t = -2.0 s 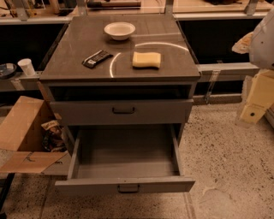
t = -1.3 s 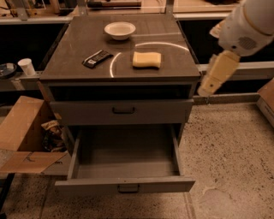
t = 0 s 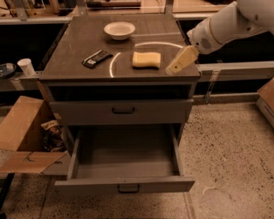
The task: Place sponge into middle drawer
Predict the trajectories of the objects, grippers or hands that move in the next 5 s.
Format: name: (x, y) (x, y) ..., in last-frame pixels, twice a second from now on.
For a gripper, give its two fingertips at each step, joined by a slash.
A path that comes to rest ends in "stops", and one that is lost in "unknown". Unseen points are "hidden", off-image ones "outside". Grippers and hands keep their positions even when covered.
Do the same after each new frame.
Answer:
yellow sponge: (146, 60) (146, 60) (146, 60) (146, 60) (146, 60) (147, 59) (147, 56) (149, 52) (148, 66) (149, 67) (148, 69)
robot gripper: (169, 72)/(170, 63) (159, 68)/(161, 60) (154, 67)/(156, 58) (150, 67)/(153, 57) (146, 68)/(150, 56) (146, 66)/(150, 54) (147, 63)/(152, 51) (149, 59)/(155, 47) (149, 74)/(154, 61) (150, 75)/(155, 62) (149, 76)/(154, 63)

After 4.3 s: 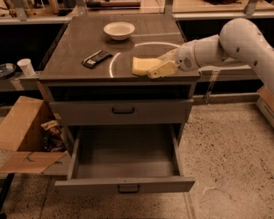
yellow sponge: (149, 67) (148, 68) (143, 77) (135, 90) (128, 99) (118, 112) (104, 132) (103, 135) (99, 144) (96, 151) (95, 156)
robot gripper: (150, 74)/(155, 62) (149, 76)/(154, 63) (143, 85)/(149, 71) (136, 98)/(141, 84) (128, 107)/(133, 93) (118, 119)/(123, 106) (105, 139)/(110, 127) (104, 142)/(108, 130) (100, 150)/(104, 139) (97, 157)/(101, 147) (96, 162)/(100, 152)

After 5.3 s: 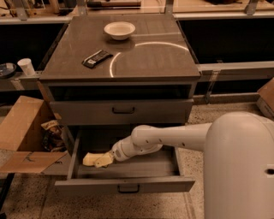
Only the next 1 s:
yellow sponge: (94, 159) (99, 163) (107, 170)
robot gripper: (96, 165)/(99, 155) (98, 166)/(101, 159) (98, 169)/(101, 165)

